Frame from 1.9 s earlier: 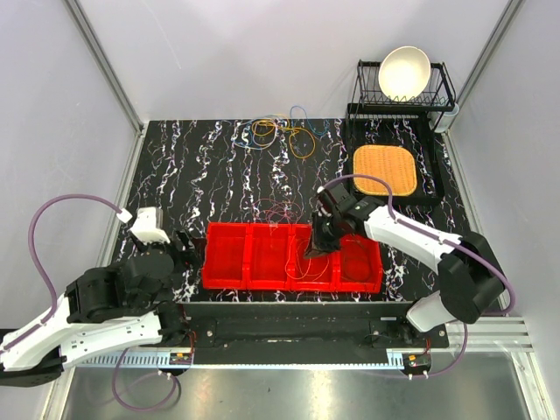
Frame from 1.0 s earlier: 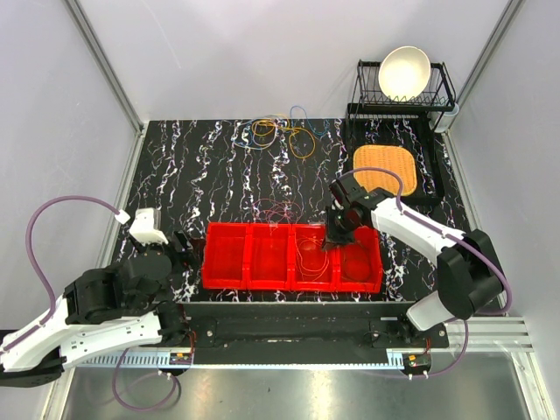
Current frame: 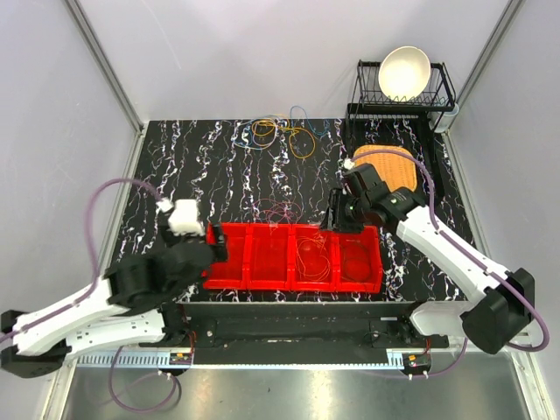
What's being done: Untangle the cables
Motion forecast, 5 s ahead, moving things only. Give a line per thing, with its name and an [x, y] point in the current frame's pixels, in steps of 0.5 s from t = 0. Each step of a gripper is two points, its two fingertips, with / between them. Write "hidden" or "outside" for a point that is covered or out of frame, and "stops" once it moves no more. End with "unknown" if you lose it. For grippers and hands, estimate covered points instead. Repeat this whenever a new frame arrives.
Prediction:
yellow cable: [283, 136] [283, 136] [283, 136] [283, 136] [283, 136] [280, 138] [271, 149] [266, 168] [277, 175] [284, 173] [279, 174]
white cable: [258, 135] [258, 135] [258, 135] [258, 135] [258, 135] [258, 135] [255, 137] [247, 150] [244, 165] stops
blue cable: [283, 129] [283, 129] [283, 129] [283, 129] [283, 129] [283, 129] [281, 130] [273, 139] [264, 156] [267, 163] [270, 165]
robot's left gripper: [194, 235]/[225, 235] [200, 207]/[234, 207] [176, 228]/[211, 230] [166, 232]/[201, 231] stops
robot's right gripper: [322, 229]/[334, 230] [314, 197]/[330, 199] [296, 145]/[310, 150] [287, 140]/[300, 146] [284, 141]/[295, 151] [283, 146]/[286, 149] [260, 167]/[260, 167] [250, 179]/[250, 179] [265, 158]/[265, 158] [278, 138]/[278, 138] [271, 105]/[271, 105]

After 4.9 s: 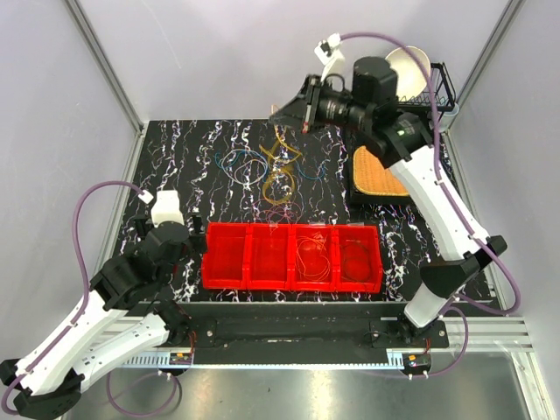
yellow cable: [280, 165] [278, 194] [282, 221] [274, 222] [274, 195] [281, 228] [273, 239] [271, 249] [269, 253] stops
robot's right gripper: [270, 119]/[270, 119] [264, 126]/[264, 126] [270, 172]/[270, 172] [264, 196]/[264, 196] [267, 168]/[267, 168] [267, 185]/[267, 185] [263, 213]/[263, 213] [256, 224]/[256, 224] [251, 230]/[251, 230] [251, 242]/[251, 242] [264, 261]/[264, 261]

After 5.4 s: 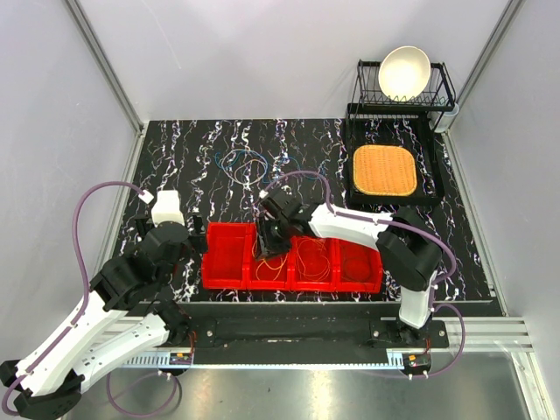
white cable: [244, 166] [244, 166] [244, 166] [244, 166] [244, 166] [244, 166] [244, 166] [247, 165] [255, 160] [256, 177] [254, 188]
blue cable: [270, 165] [270, 165] [270, 165] [270, 165] [270, 165] [270, 165] [270, 165] [272, 165] [268, 166] [265, 178] [265, 185]
robot's left gripper: [166, 230]/[201, 229] [167, 230]/[202, 229] [192, 221]/[226, 223] [237, 176]/[266, 179] [252, 157]/[274, 157] [257, 167]/[274, 167] [262, 167]/[271, 167] [266, 169]/[266, 169] [257, 130]/[257, 130] [260, 171]/[263, 171] [244, 180]/[263, 181]
robot's right gripper: [258, 259]/[266, 258] [259, 245]/[272, 242] [287, 232]/[306, 229] [301, 235]/[320, 233] [305, 236]/[323, 235] [303, 236]/[320, 235] [302, 237]/[316, 236] [301, 238]/[314, 237] [300, 236]/[312, 236] stops

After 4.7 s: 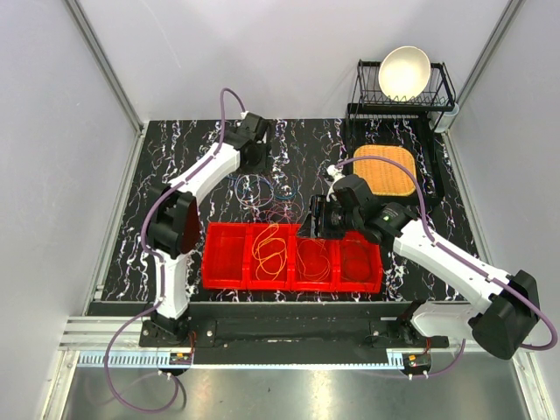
white cable: [254, 188] [254, 188] [255, 187] [258, 184] [259, 123] [250, 143] [265, 140] [255, 142] [256, 141] [246, 142] [232, 142]
blue cable: [265, 185] [265, 185] [265, 185] [265, 184] [260, 160] [251, 191] [250, 199] [250, 200] [250, 200] [255, 201] [263, 202]
robot's left gripper: [250, 173]/[266, 173] [240, 178]/[262, 179] [231, 173]/[251, 175] [247, 178]/[247, 178] [239, 93]/[239, 93] [241, 109]/[241, 109] [252, 122]/[252, 122] [246, 111]/[246, 111] [243, 111]/[243, 111] [236, 116]/[236, 116] [230, 113]/[230, 113]
robot's right gripper: [299, 234]/[312, 234] [299, 234]/[312, 235] [296, 236]/[309, 237] [295, 237]/[308, 238] [295, 237]/[308, 237] [297, 235]/[309, 236] [295, 233]/[307, 234] [273, 215]/[285, 216] [254, 201]/[267, 200] [249, 196]/[263, 194] [258, 190]/[259, 190]

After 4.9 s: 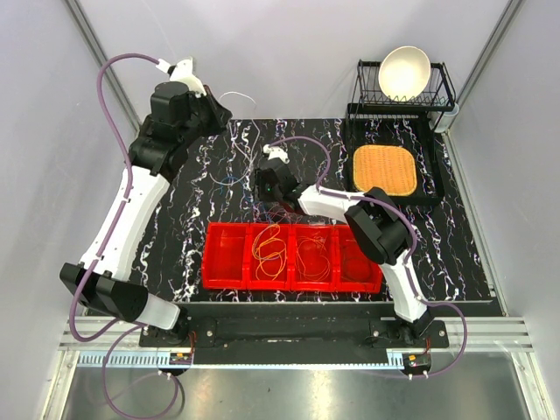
yellow cable: [270, 251] [270, 251] [270, 251] [270, 251] [277, 246] stops
white cable: [235, 144] [224, 137] [213, 131] [203, 171] [213, 199] [215, 209] [213, 202] [220, 223] [222, 236] [224, 239] [227, 243]
blue cable: [260, 202] [275, 200] [290, 198] [302, 185] [313, 161] [314, 160] [283, 175] [280, 174] [275, 181] stops
robot's left gripper: [229, 112]/[229, 112] [225, 114]/[225, 114] [196, 90]/[196, 90] [186, 140]/[186, 140] [201, 183]/[201, 183] [207, 196]/[207, 196] [200, 181]/[200, 181] [209, 211]/[209, 211] [207, 230]/[207, 230] [212, 242]/[212, 242] [227, 254]/[227, 254]
robot's right gripper: [255, 193]/[263, 192] [264, 191]/[264, 191] [309, 168]/[309, 168] [317, 136]/[317, 136] [334, 106]/[334, 106] [319, 112]/[319, 112] [277, 136]/[277, 136] [275, 139]/[275, 139] [274, 143]/[274, 143] stops

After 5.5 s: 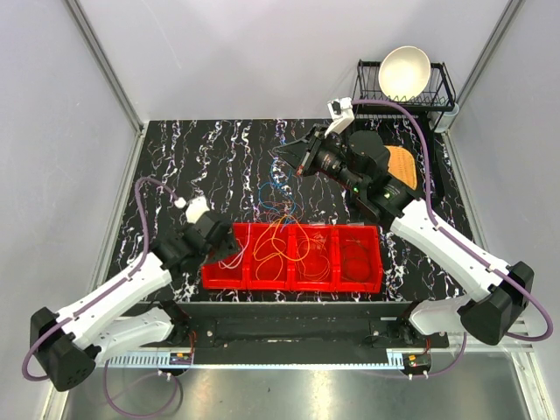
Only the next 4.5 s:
yellow cable: [279, 247] [279, 247] [276, 250] [272, 255] stops
blue cable: [277, 186] [278, 184] [272, 180] [285, 181] [292, 179] [293, 179] [294, 182] stops
robot's left gripper: [215, 253]/[235, 244] [195, 231]/[222, 222] [243, 233]/[264, 232] [270, 239]/[281, 240] [264, 236]/[269, 236] [238, 231]/[261, 228] [218, 243]/[243, 248] [218, 246]/[243, 256] [219, 246]/[239, 254] [228, 251]/[228, 251]
robot's right gripper: [275, 150]/[275, 150] [275, 150]/[275, 150] [267, 142]/[267, 142] [280, 139]/[280, 139] [291, 135]/[291, 135] [298, 136]/[298, 136] [296, 141]/[296, 141] [295, 145]/[295, 145] stops

